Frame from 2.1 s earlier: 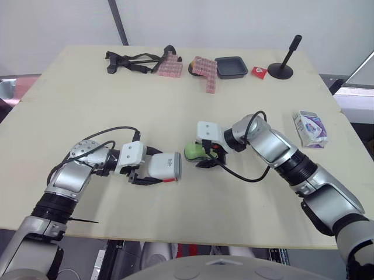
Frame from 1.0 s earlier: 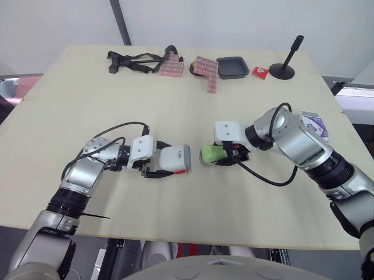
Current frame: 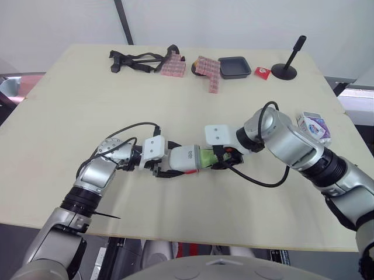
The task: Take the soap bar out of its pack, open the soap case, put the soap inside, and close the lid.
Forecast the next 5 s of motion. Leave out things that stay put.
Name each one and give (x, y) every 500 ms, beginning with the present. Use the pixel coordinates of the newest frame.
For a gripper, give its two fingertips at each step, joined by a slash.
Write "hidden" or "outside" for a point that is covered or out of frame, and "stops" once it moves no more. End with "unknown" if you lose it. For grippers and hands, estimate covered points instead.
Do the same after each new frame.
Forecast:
green soap bar: (213, 157) (214, 157) (218, 156) (222, 157) (220, 159) (218, 159) (214, 159) (209, 159) (199, 159) (192, 159) (194, 158)
gray inner soap tray: (210, 160) (210, 160) (211, 160) (214, 160) (213, 161) (212, 161) (211, 161) (207, 161) (200, 161) (193, 160) (195, 159)
right gripper: (210, 149)/(210, 168) (207, 147)/(207, 170) (205, 143)/(205, 169) (224, 142)/(224, 161) (250, 153)/(249, 158) (239, 160)/(239, 163) (230, 159)/(230, 161) (224, 158)/(224, 161) (217, 158)/(217, 160) (212, 157)/(212, 159) (217, 158)/(216, 163)

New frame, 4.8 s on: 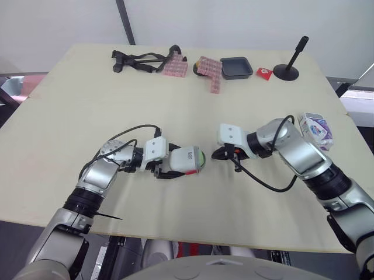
green soap bar: (190, 159) (200, 157) (205, 152) (207, 149) (207, 148) (206, 147) (207, 147) (207, 148) (206, 150) (217, 148) (223, 145)
gray inner soap tray: (191, 160) (201, 157) (207, 152) (208, 149) (208, 148) (208, 147) (208, 147) (208, 148) (207, 150) (218, 147) (223, 145)
white soap case body with red strap: (185, 160) (193, 158) (199, 153) (200, 150) (200, 149) (200, 148) (201, 148) (201, 149) (200, 151) (212, 149) (220, 147)
left gripper: (183, 148)/(185, 173) (192, 145)/(194, 173) (198, 140)/(201, 168) (200, 137)/(203, 165) (200, 137)/(204, 164) (200, 136)/(204, 163) (201, 136)/(204, 163) (201, 136)/(205, 164) (201, 137)/(205, 167) (195, 135)/(200, 161) (204, 130)/(209, 155)
right gripper: (211, 155)/(211, 157) (227, 163)/(224, 172) (224, 161)/(220, 167) (211, 156)/(207, 157) (207, 155)/(202, 155) (206, 154)/(202, 154) (206, 154)/(201, 154) (207, 155)/(202, 155) (206, 156)/(201, 157) (217, 149)/(213, 157) (225, 140)/(221, 156)

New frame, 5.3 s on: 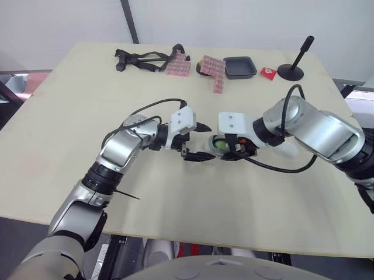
green soap bar: (222, 146) (221, 146) (220, 146) (221, 146) (221, 146) (221, 146) (218, 147) (213, 149) (212, 152) (212, 155) (213, 157)
gray inner soap tray: (222, 146) (221, 146) (220, 146) (221, 146) (221, 146) (221, 146) (218, 147) (213, 149) (212, 152) (212, 155) (213, 157)
white soap case body with red strap: (220, 148) (219, 147) (218, 147) (219, 148) (219, 148) (219, 148) (216, 149) (212, 152) (211, 155) (212, 158) (212, 161)
left gripper: (212, 130)/(216, 157) (215, 131)/(218, 160) (217, 132)/(220, 162) (217, 133)/(220, 161) (217, 137)/(220, 156) (217, 138)/(219, 155) (214, 140)/(217, 157) (209, 141)/(213, 159) (208, 144)/(212, 162) (209, 147)/(213, 165) (209, 149)/(214, 168)
right gripper: (222, 139)/(220, 157) (221, 139)/(219, 157) (220, 139)/(219, 157) (221, 139)/(219, 157) (221, 139)/(219, 157) (221, 139)/(219, 157) (223, 140)/(221, 160) (227, 140)/(223, 165) (255, 143)/(248, 167) (289, 147)/(278, 169) (320, 150)/(306, 170)

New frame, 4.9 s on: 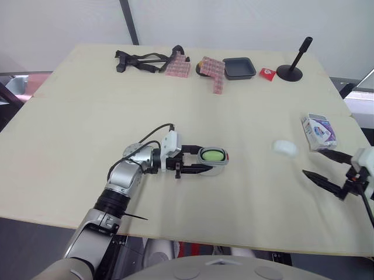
green soap bar: (213, 157) (214, 157) (213, 160) (216, 164) (216, 164) (216, 164) (217, 163) (217, 160) hidden hidden hidden
gray inner soap tray: (213, 157) (214, 157) (213, 160) (216, 164) (216, 164) (216, 164) (217, 163) (217, 160) hidden hidden hidden
white soap case lid: (285, 148) (280, 146) (287, 149) (286, 149) (286, 148) (282, 146) (264, 140) (237, 147) (222, 153) stops
left gripper: (209, 149)/(213, 167) (210, 149)/(214, 168) (210, 151)/(214, 170) (212, 156)/(216, 175) (212, 156)/(216, 175) (212, 155)/(216, 175) (213, 154)/(217, 173) (215, 152)/(219, 171) (216, 150)/(220, 168) stops
right gripper: (316, 150)/(302, 170) (337, 152)/(320, 170) (298, 134)/(287, 153) (293, 138)/(284, 156) (291, 139)/(284, 156) (286, 139)/(280, 155) (266, 131)/(263, 150) (238, 136)/(238, 157) (223, 141)/(225, 163) (221, 142)/(223, 167) (220, 143)/(223, 175)

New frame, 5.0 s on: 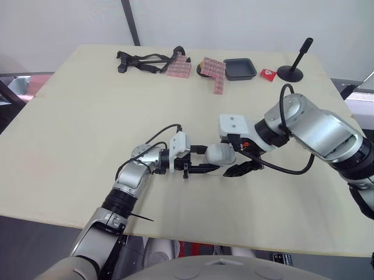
right gripper: (220, 143)/(223, 175) (229, 145)/(231, 175) (241, 154)/(242, 179) (252, 167)/(251, 184) (252, 168)/(252, 169) (237, 137)/(237, 139) (220, 143)/(220, 146) stops

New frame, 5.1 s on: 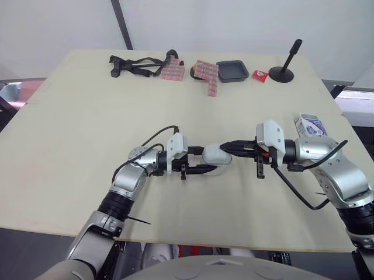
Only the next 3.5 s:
white soap case body with red strap: (214, 161) (216, 160) (214, 159) (211, 167) (208, 173) stops
white soap case lid: (216, 154) (218, 153) (216, 149) (212, 151) (208, 152) stops
left gripper: (213, 150)/(217, 167) (214, 149)/(219, 167) (212, 148)/(217, 163) (211, 157)/(215, 163) (210, 164)/(214, 163) (207, 162)/(212, 164) (178, 143)/(189, 155) (163, 125)/(177, 141)
right gripper: (219, 146)/(219, 148) (238, 132)/(238, 134) (244, 141)/(241, 166) (245, 145)/(241, 173) (245, 149)/(242, 179) (245, 149)/(242, 179) (248, 146)/(243, 173) (256, 138)/(244, 158)

